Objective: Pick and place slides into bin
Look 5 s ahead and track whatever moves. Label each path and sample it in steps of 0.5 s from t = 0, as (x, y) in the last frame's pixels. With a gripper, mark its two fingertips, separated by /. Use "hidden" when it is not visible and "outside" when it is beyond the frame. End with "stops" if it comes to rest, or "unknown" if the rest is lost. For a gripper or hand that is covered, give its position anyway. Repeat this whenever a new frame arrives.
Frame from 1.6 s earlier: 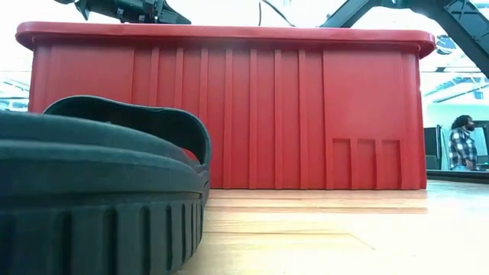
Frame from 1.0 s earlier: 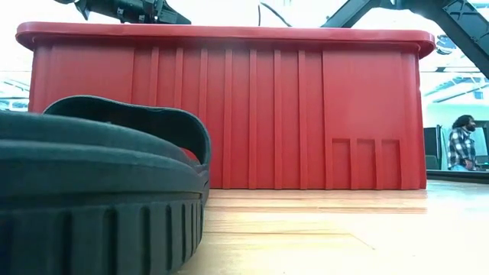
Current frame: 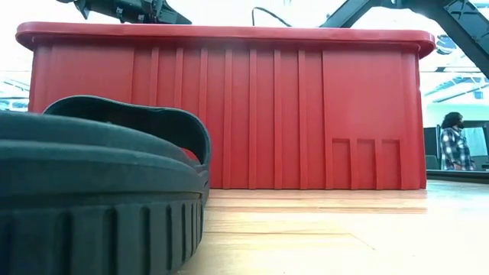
robot's left gripper: (190, 30)/(191, 22) (190, 29)/(191, 22) (190, 29)/(191, 22) (176, 1)/outside outside outside outside outside outside outside outside
robot's right gripper: (243, 146)/(246, 139) (246, 132)/(249, 126) (244, 134)/(246, 128) (240, 104)/(243, 99) (231, 68)/(234, 64) (220, 29)/(224, 29) outside/(219, 5) outside outside outside outside

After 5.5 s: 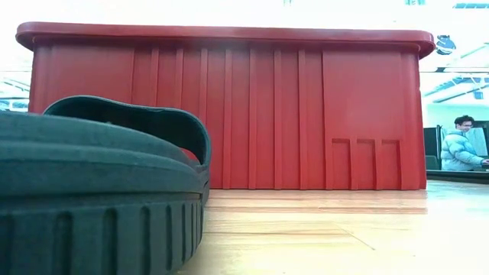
black slide sandal: (96, 183) (96, 183) (96, 183) (96, 183) (96, 183) (99, 181) (104, 177) (109, 173) (109, 172) (109, 118) (106, 79)
robot's left gripper: outside outside (137, 52)/(93, 50) (141, 64)/(108, 68) (147, 118)/(121, 138) (163, 112)/(147, 129) (160, 126)/(148, 145) (165, 132)/(162, 138) (163, 136)/(163, 137) (151, 111)/(150, 112) (121, 36)/(121, 36)

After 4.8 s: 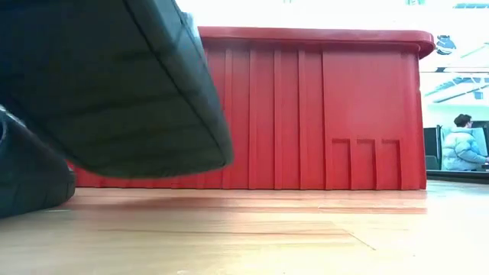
black slide sandal: (109, 86) (102, 70) hidden hidden hidden (173, 11) hidden hidden hidden hidden hidden
robot's left gripper: (134, 65)/(133, 65) (95, 7)/(94, 7) outside outside outside outside (164, 3)/(164, 3) (169, 36)/(169, 37) (179, 65)/(179, 65) (182, 91)/(182, 91) (185, 121)/(185, 121)
robot's right gripper: outside outside outside outside outside outside outside (232, 21)/(236, 21) (262, 33)/(266, 32) (261, 59)/(265, 57) (265, 64)/(268, 61)

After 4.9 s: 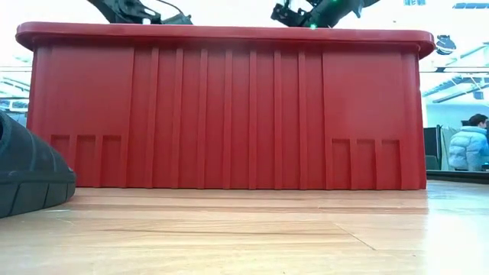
robot's left gripper: (184, 116)/(184, 117) (191, 135)/(190, 135) (206, 134)/(206, 136) (200, 141)/(200, 142) (203, 138)/(200, 144) (200, 140)/(196, 148) (204, 129)/(200, 137) (201, 99)/(198, 107) (185, 62)/(182, 69) (168, 18)/(167, 28) outside
robot's right gripper: (264, 63)/(268, 61) (264, 63)/(267, 60) (262, 62)/(265, 60) (262, 62)/(265, 60) (261, 61)/(264, 59) (261, 61)/(264, 59) (261, 60)/(264, 59) (256, 56)/(259, 56) (249, 46)/(252, 49) (239, 12)/(240, 20) outside

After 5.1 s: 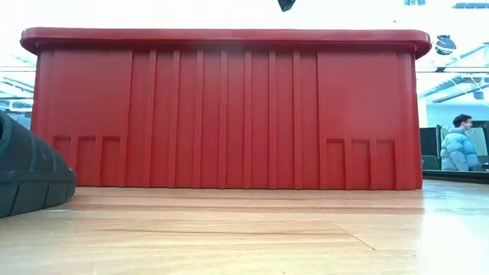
black slide sandal: (28, 171) (28, 171) (28, 171) (28, 171) (28, 171) (28, 171) (33, 170) (35, 170) (35, 170) stops

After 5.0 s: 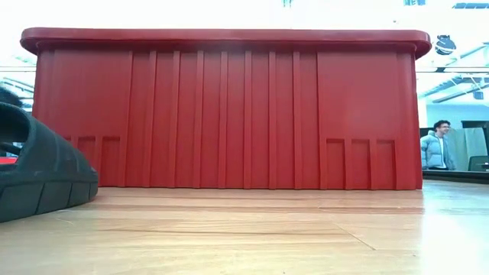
black slide sandal: hidden hidden hidden hidden hidden (156, 8) (145, 22) hidden hidden hidden hidden
robot's left gripper: outside outside outside outside outside outside (170, 33)/(170, 33) (173, 83)/(173, 84) (170, 113)/(170, 114) (162, 127)/(162, 127) (158, 139)/(158, 140)
robot's right gripper: outside outside outside outside outside outside (248, 26)/(252, 25) (251, 37)/(254, 36) (260, 49)/(263, 47) stops

